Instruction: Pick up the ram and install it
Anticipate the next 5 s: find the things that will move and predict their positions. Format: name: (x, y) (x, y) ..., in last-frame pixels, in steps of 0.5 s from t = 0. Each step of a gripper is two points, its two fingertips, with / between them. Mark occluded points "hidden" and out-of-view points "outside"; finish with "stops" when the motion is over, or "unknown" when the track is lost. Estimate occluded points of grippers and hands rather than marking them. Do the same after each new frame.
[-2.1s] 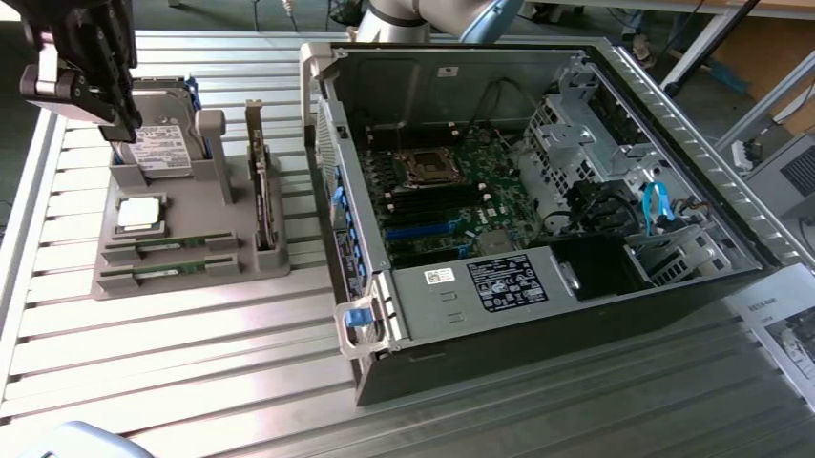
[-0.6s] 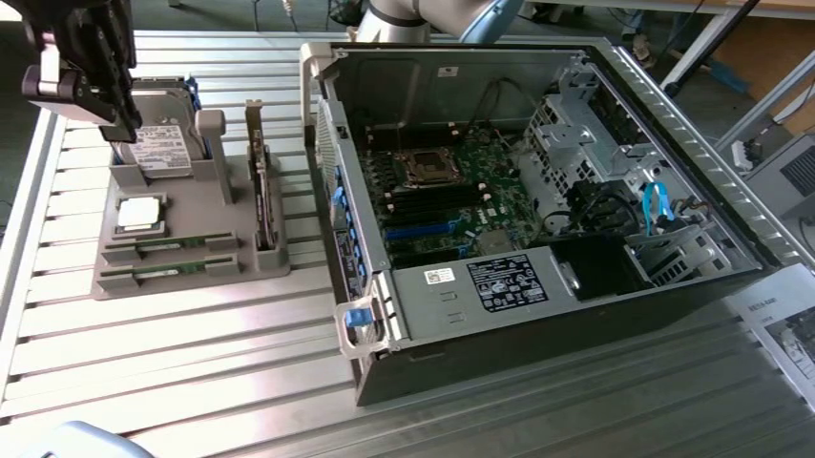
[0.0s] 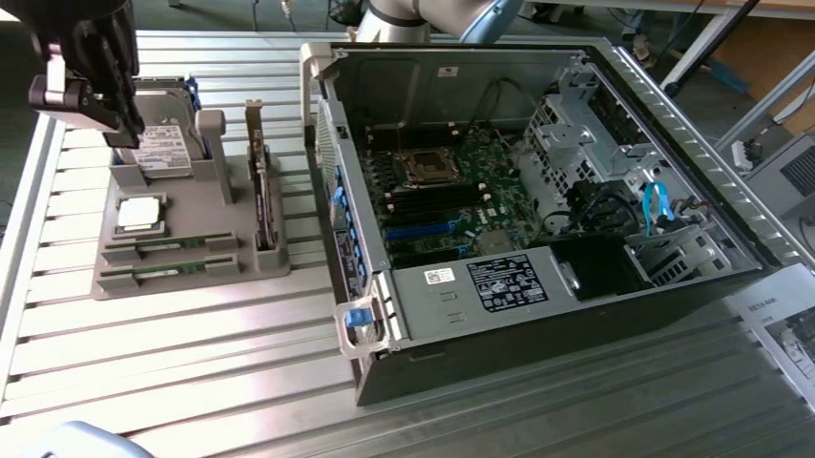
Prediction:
gripper: (131, 133)/(128, 145) (135, 141)/(131, 153) (138, 149)/(134, 161) (141, 156)/(138, 168) (144, 163)/(141, 175) (147, 170)/(143, 181) (149, 176)/(146, 188) (159, 201)/(156, 212) (162, 209)/(160, 220) (162, 213)/(160, 224) (162, 219)/(159, 230)

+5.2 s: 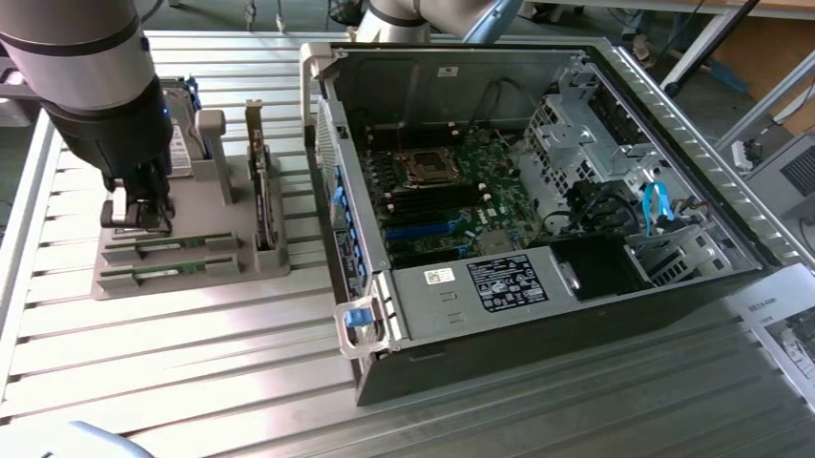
gripper: (162, 221)/(159, 233) (161, 228)/(159, 239) (161, 233)/(159, 245) (161, 233)/(159, 245) (162, 235)/(160, 246) (163, 237)/(161, 249) (164, 239)/(162, 251) (165, 241)/(163, 253) (166, 244)/(164, 255) stops

